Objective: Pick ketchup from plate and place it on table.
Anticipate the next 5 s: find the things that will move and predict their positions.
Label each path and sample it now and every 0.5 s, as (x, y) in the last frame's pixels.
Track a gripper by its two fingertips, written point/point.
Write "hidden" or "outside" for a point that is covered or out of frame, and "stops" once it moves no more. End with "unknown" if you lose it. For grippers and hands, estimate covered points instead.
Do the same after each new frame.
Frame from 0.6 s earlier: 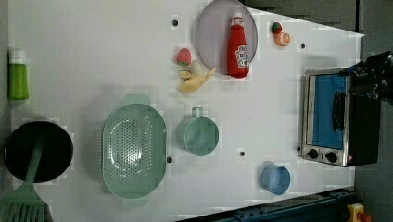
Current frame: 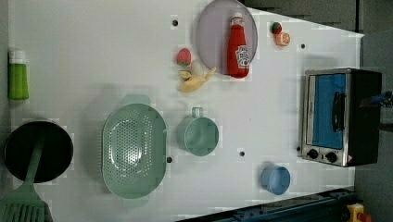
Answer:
red ketchup bottle: (238, 48) (238, 48) (238, 48) (238, 48) (237, 48) (234, 44) (231, 39) (239, 39) (255, 38) (303, 33) (329, 53)
robot gripper: (360, 102)/(378, 126) (316, 93)/(335, 110) (272, 85)/(292, 93) (251, 66)/(271, 71) (239, 60)/(257, 66) (231, 60)/(246, 65) (226, 58)/(238, 63) (235, 60)/(247, 63) (251, 59)/(262, 62) (294, 54)/(305, 59) (316, 77)/(327, 82)

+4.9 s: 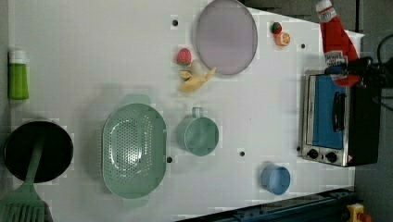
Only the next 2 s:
red ketchup bottle: (338, 47) (300, 75) (264, 101) (261, 96) (258, 93)
robot gripper: (325, 71)/(336, 77) (289, 95)/(300, 100) (256, 118)/(267, 122) (257, 111)/(270, 118) (273, 95)/(290, 108)

